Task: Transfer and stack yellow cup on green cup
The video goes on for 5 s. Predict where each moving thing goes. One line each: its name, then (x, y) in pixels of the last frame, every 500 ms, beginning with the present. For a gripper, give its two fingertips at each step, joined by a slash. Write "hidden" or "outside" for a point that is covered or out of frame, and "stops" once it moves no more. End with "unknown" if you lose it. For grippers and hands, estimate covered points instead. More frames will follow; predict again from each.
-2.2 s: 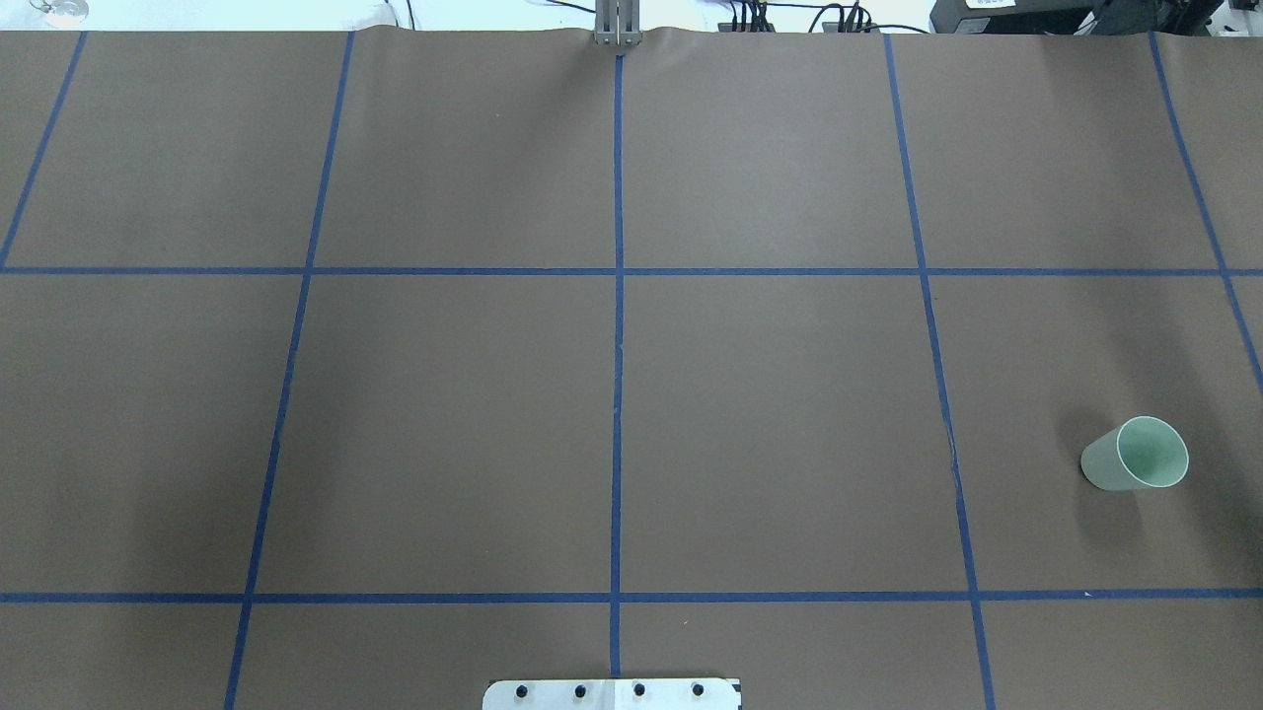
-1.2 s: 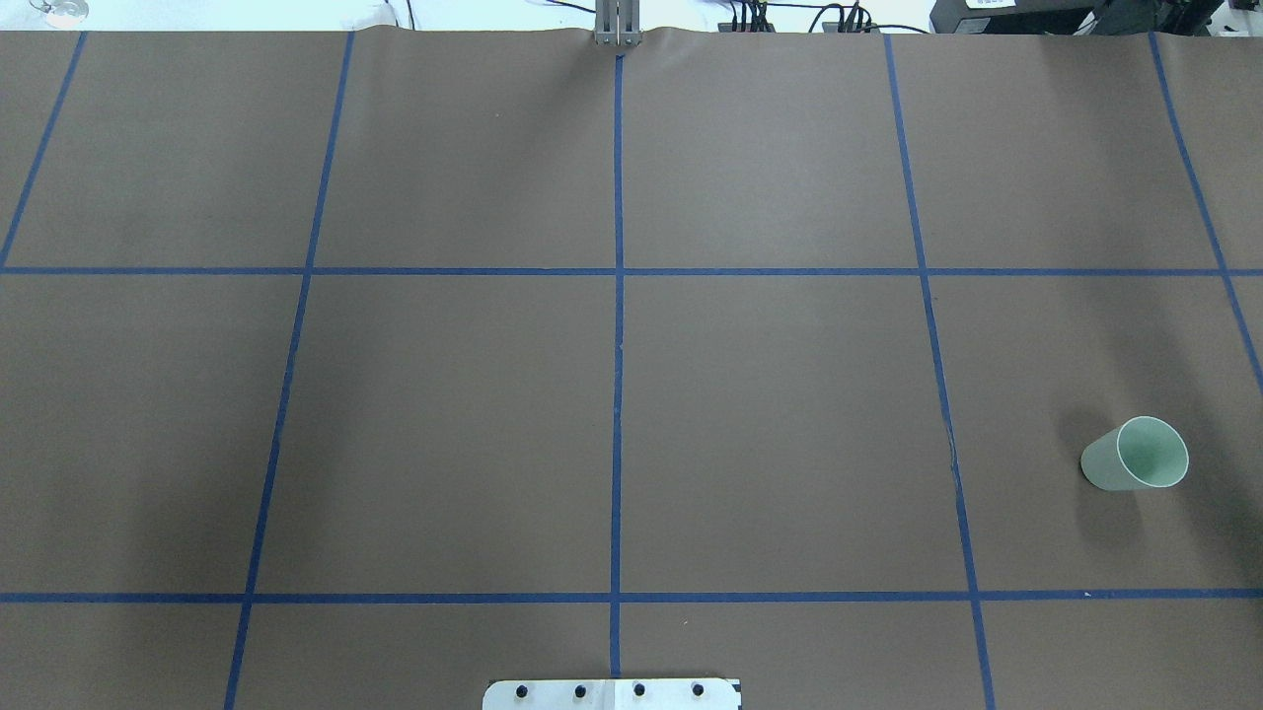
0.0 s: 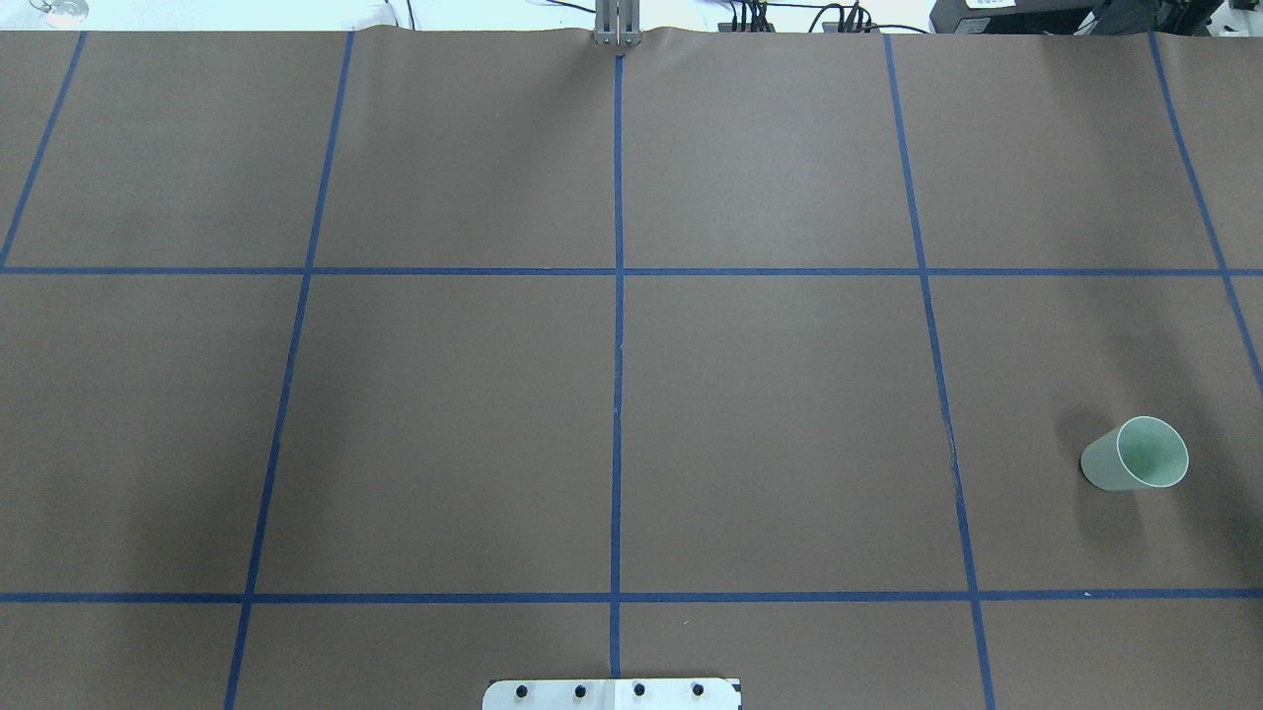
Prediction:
robot's left gripper: outside outside outside outside outside outside/(9, 344) outside outside outside outside outside
robot's right gripper: outside outside outside outside outside (1249, 286)/outside (1230, 297)/outside (1206, 303)/outside (1195, 308)/(1260, 300) (1187, 313)/(1251, 304) (1186, 313)/(1249, 304)

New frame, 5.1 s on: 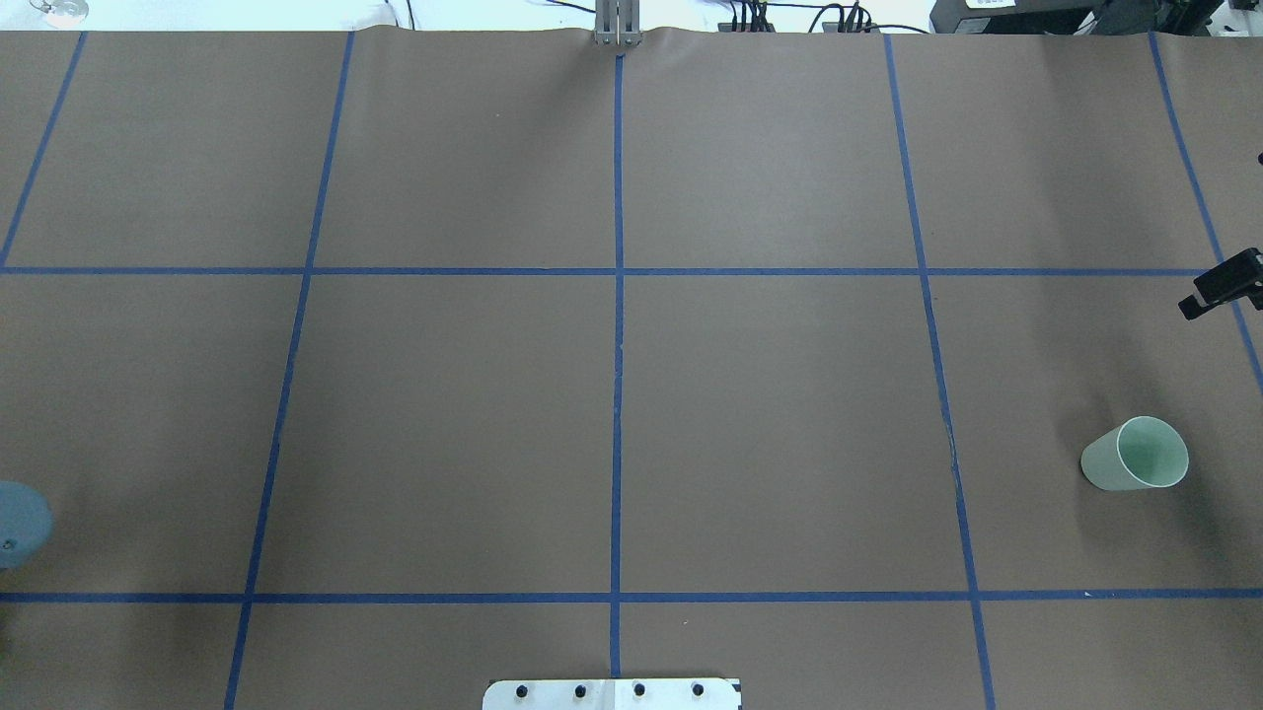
robot's left gripper: outside outside outside outside outside outside outside outside outside outside (130, 145)/(185, 136)
robot's right gripper: (1186, 314)/(1250, 305) (1187, 314)/(1250, 305) (1185, 314)/(1249, 305) (1183, 312)/(1247, 303) (1183, 313)/(1246, 304) (1182, 313)/(1244, 305) (1180, 313)/(1242, 306) (1172, 303)/(1235, 296) (1156, 282)/(1219, 275) (1132, 247)/(1194, 239) (1111, 217)/(1174, 210)

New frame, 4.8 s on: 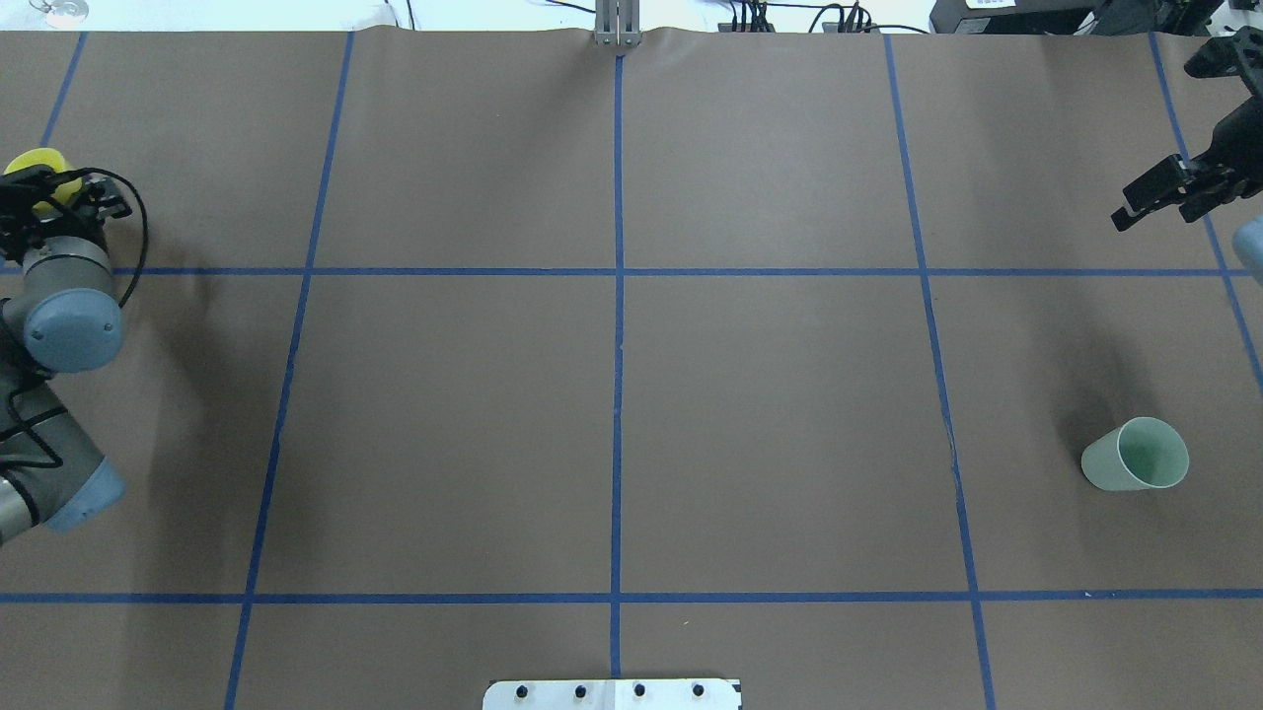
yellow cup: (41, 179) (258, 114) (438, 146) (557, 222) (607, 294) (648, 337) (662, 327) (673, 320) stops
robot's left gripper: (42, 187)/(97, 170) (253, 115)/(305, 110) (440, 152)/(487, 161) (555, 216)/(597, 238) (607, 290)/(647, 320) (649, 324)/(690, 357) (669, 308)/(710, 346) stops
robot's right gripper: (1118, 226)/(1181, 218) (1100, 202)/(1165, 196) (1046, 151)/(1114, 153) (934, 146)/(1005, 157) (789, 187)/(863, 208) (722, 240)/(797, 259) (696, 276)/(772, 292) (693, 293)/(769, 307) (686, 310)/(761, 322) (686, 317)/(753, 329) (694, 322)/(736, 330)

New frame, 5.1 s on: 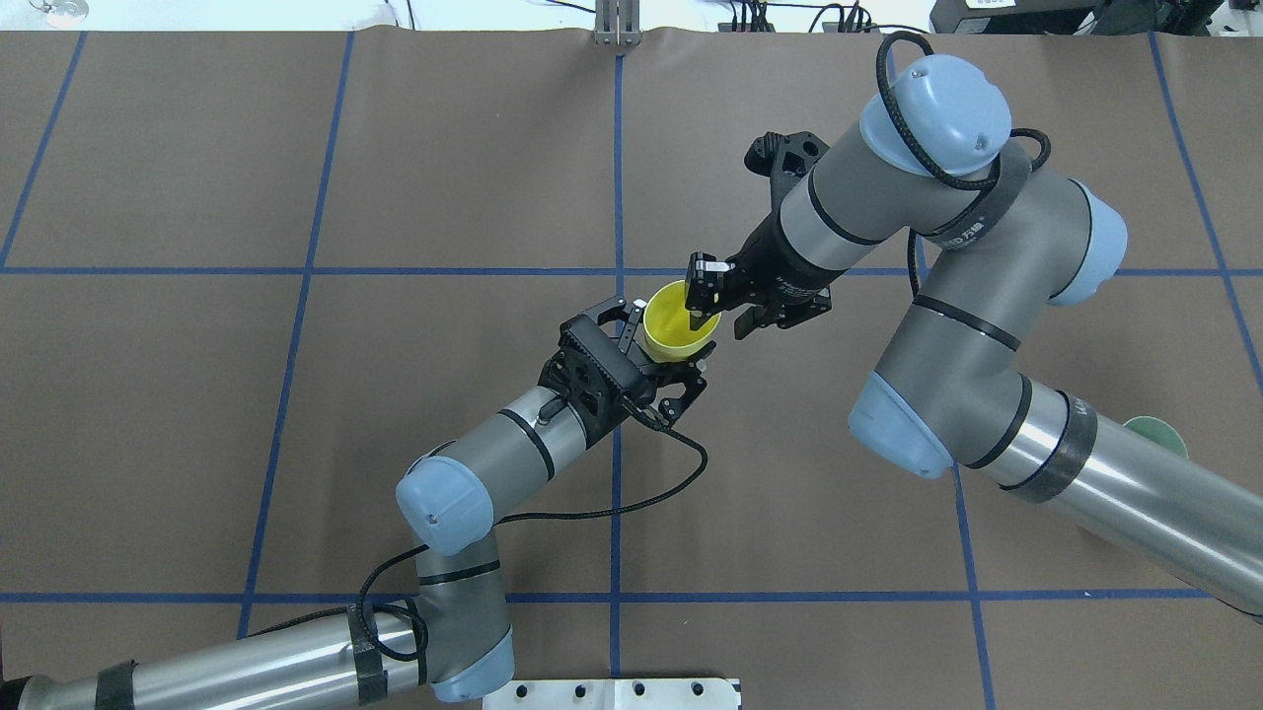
yellow cup: (677, 323) (678, 323) (678, 323) (686, 323) (735, 299) (832, 242) (958, 251) (1092, 293) (1161, 344) (1185, 392) (1183, 405)
robot's left gripper: (672, 300)/(713, 342) (673, 300)/(714, 342) (674, 301)/(714, 343) (672, 301)/(728, 359) (672, 304)/(728, 362) (670, 283)/(729, 341) (625, 233)/(688, 284) (515, 168)/(580, 202) (454, 134)/(519, 150) (446, 130)/(510, 141) (446, 130)/(510, 141)
robot's right gripper: (694, 322)/(735, 330) (693, 325)/(729, 332) (699, 327)/(721, 331) (709, 329)/(713, 330) (747, 307)/(751, 307) (856, 248)/(859, 249) (985, 251)/(988, 253) (1127, 293)/(1130, 294) (1217, 366)/(1220, 367) (1223, 396)/(1227, 397) (1220, 409)/(1223, 410)

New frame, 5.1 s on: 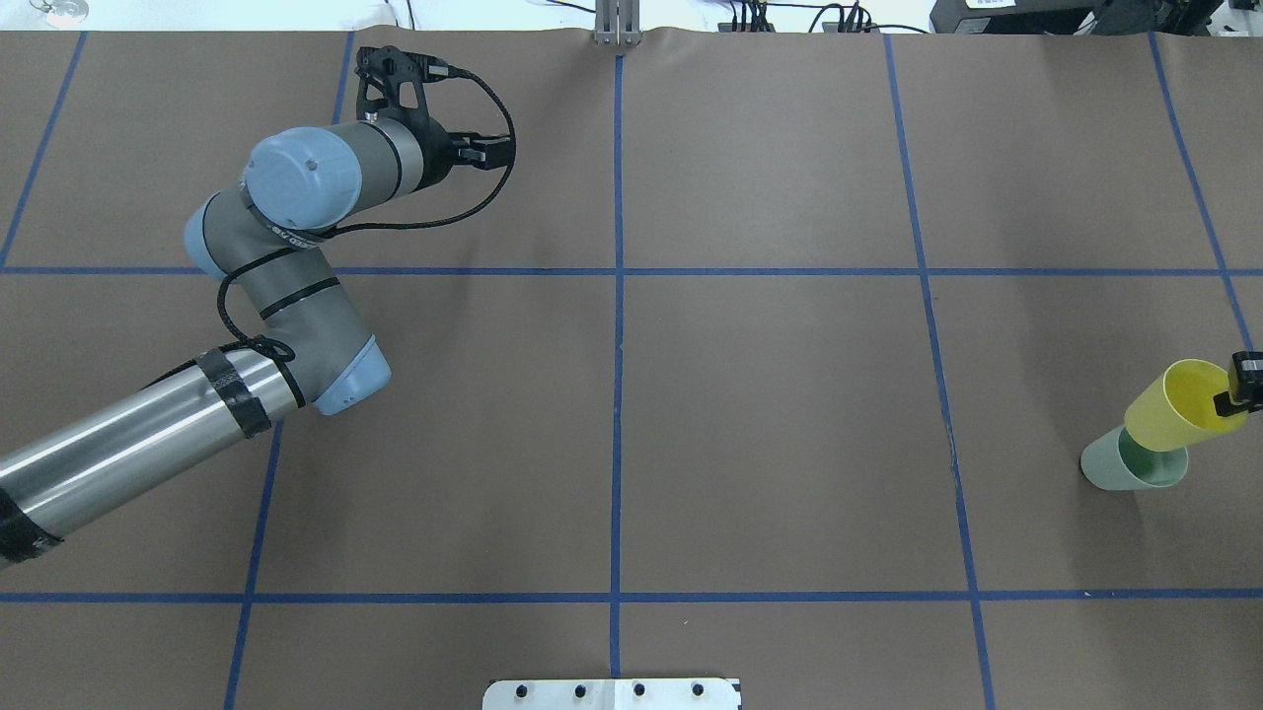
yellow cup: (1182, 406) (1185, 419) (1171, 435) (1147, 451) stops
robot's left gripper: (446, 130)/(510, 141) (447, 131)/(511, 141) (446, 132)/(510, 142) (424, 124)/(488, 133) (316, 68)/(386, 82) (163, 24)/(239, 56) (36, 65)/(108, 79) outside outside outside outside
robot's right gripper: (1220, 412)/(1224, 412) (1221, 424)/(1225, 425) (1220, 427)/(1225, 428) (1192, 417)/(1256, 426) (1166, 337)/(1246, 349) (1141, 252)/(1218, 265) (1164, 189)/(1244, 197) (1203, 149)/outside (1209, 151)/outside (1210, 157)/outside (1220, 179)/outside

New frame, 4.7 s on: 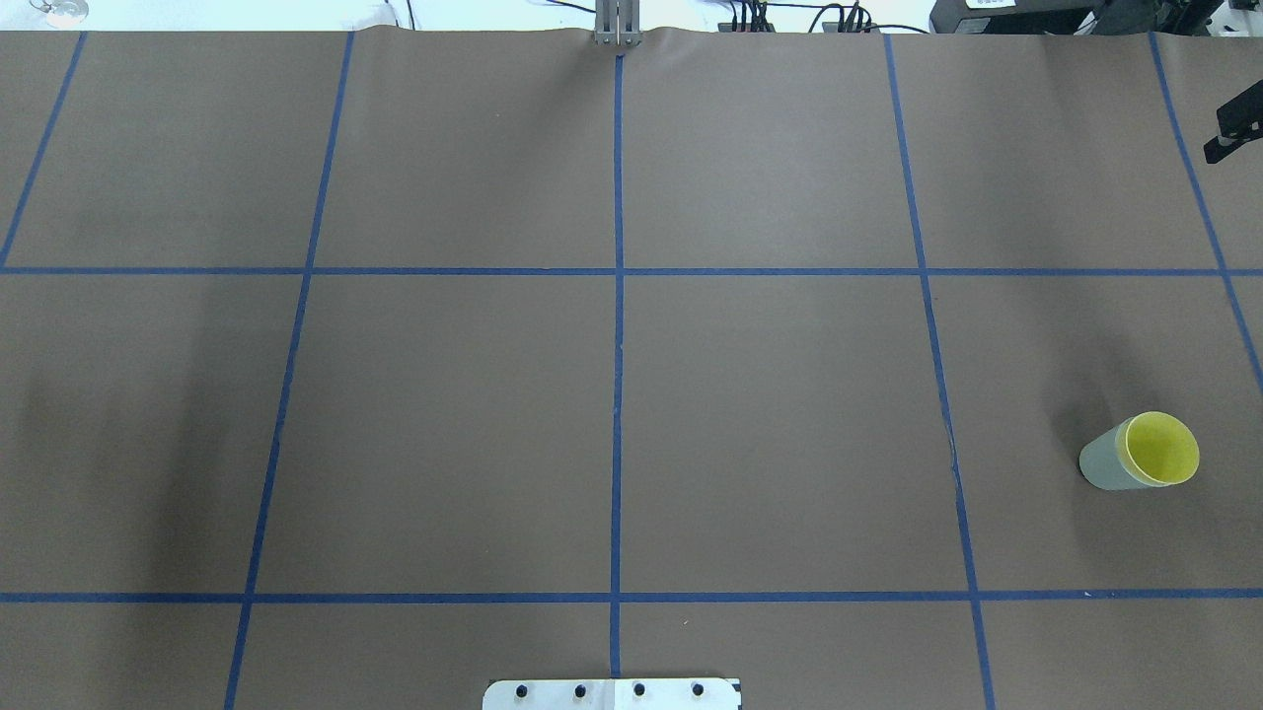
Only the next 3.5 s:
robot's right gripper: (1211, 159)/outside (1226, 194)/outside (1236, 214)/outside (1239, 214)/outside (1254, 230)/outside (1255, 233)/outside (1247, 233)/outside (1238, 230)/outside

